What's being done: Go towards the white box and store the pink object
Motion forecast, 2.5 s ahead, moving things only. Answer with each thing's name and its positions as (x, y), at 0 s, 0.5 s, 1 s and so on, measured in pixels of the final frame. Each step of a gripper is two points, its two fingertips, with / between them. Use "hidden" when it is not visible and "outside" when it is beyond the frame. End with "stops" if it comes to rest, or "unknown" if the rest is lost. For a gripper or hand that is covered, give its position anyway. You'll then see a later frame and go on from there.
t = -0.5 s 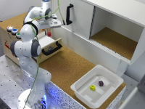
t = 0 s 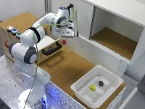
pink block: (64, 42) (79, 54) (93, 71) (99, 78) (101, 84) hidden
gripper: (66, 39)/(63, 39) (82, 51)/(79, 50) (96, 68)/(93, 66) (103, 77)/(101, 74) (104, 87)/(104, 84) (103, 92)/(103, 88)

